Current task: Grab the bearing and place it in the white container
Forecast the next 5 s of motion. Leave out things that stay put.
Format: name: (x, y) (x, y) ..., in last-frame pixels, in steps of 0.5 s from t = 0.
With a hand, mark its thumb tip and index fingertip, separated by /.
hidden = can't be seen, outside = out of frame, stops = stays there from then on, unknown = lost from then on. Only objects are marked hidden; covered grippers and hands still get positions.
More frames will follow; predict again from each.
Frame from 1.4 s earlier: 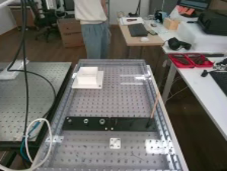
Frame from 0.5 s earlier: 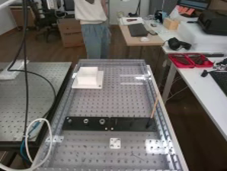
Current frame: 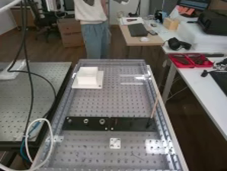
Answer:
five-fingered robot hand: outside outside outside (96, 64)/(106, 61) (96, 86)/(104, 83) (99, 106)/(106, 104) (103, 116)/(110, 115) (104, 120)/(110, 119) (103, 120)/(109, 119) (103, 120)/(108, 120) (102, 121)/(108, 121)
human hand in black glove on the left: outside outside outside (94, 1)/(99, 1) (95, 10)/(100, 10) (97, 17)/(103, 17) (98, 21)/(104, 21) (98, 22)/(104, 23) stops

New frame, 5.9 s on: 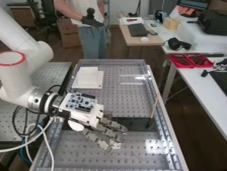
five-fingered robot hand: (101, 122)/(107, 122) (101, 122)/(106, 122) (100, 123)/(106, 122) (100, 123)/(105, 122) (100, 123)/(105, 122) (100, 122)/(105, 122) (101, 122)/(106, 121) (102, 112)/(107, 111) (100, 93)/(105, 92) (93, 75)/(98, 74) (87, 63)/(92, 62)
human hand in black glove on the left: (98, 24)/(104, 25) (98, 24)/(104, 25) (99, 25)/(104, 26) (99, 25)/(104, 26) (99, 25)/(104, 26) (99, 25)/(104, 26) (99, 23)/(105, 24) (99, 16)/(104, 17) (96, 9)/(101, 10) (91, 6)/(97, 7) (88, 6)/(93, 7)
bare human hand on the right: (103, 17)/(104, 21) (103, 17)/(104, 21) (103, 17)/(104, 21) (103, 17)/(104, 21) (103, 17)/(104, 21) (103, 17)/(104, 21) (103, 17)/(104, 21) (104, 16)/(105, 21) (104, 17)/(105, 21) (100, 18)/(101, 22) (95, 19)/(96, 24)

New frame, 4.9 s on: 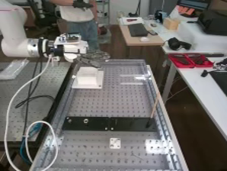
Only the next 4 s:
five-fingered robot hand: (88, 63)/(93, 62) (86, 68)/(92, 67) (87, 76)/(95, 75) (86, 67)/(97, 64) (91, 33)/(109, 25) (105, 29)/(128, 20) (110, 30)/(134, 22) (110, 30)/(134, 22) (109, 29)/(133, 21)
human hand in black glove on the left: (88, 5)/(93, 6) (88, 9)/(93, 10) (89, 12)/(94, 13) outside outside outside outside outside outside
bare human hand on the right: (96, 19)/(96, 23) (95, 19)/(96, 24) (96, 19)/(97, 23) (113, 25)/(112, 32) (128, 24)/(134, 30) outside outside outside outside

